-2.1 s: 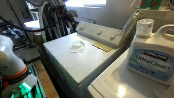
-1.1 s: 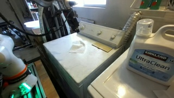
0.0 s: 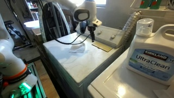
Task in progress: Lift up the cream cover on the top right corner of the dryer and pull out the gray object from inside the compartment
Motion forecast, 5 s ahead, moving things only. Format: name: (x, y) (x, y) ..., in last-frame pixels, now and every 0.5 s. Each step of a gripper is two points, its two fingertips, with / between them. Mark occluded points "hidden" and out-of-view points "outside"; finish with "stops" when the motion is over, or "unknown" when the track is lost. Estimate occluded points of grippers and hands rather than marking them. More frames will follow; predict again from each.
cream cover: (102, 47) (102, 47) (102, 47) (102, 47) (102, 46) (102, 46) (103, 44) (104, 43) (104, 43) stops
gripper: (93, 42)/(91, 37) (92, 45)/(93, 39) (96, 46)/(99, 40) (98, 48)/(101, 42) (98, 48)/(101, 42) (100, 48)/(102, 42) (103, 47)/(102, 40) (104, 46)/(101, 40) (105, 43)/(100, 39) (105, 43)/(99, 38) (104, 44)/(98, 39)

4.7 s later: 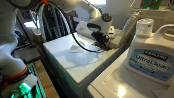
gripper: (104, 42)/(99, 37) (104, 46)/(98, 42) (108, 46)/(102, 42) (106, 48)/(101, 43) (106, 49)/(101, 45) (107, 49)/(102, 46) (106, 50)/(102, 46) (105, 50)/(102, 47) (104, 50)/(102, 47) (103, 50)/(101, 47) (102, 50)/(101, 47)

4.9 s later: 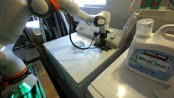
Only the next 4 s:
gripper: (103, 50)/(101, 47) (101, 50)/(100, 47) (99, 51)/(98, 47) (94, 51)/(95, 48) (88, 51)/(90, 48) (92, 46)/(91, 42) (91, 40)/(87, 36) (90, 38)/(84, 34) (90, 38)/(84, 34)

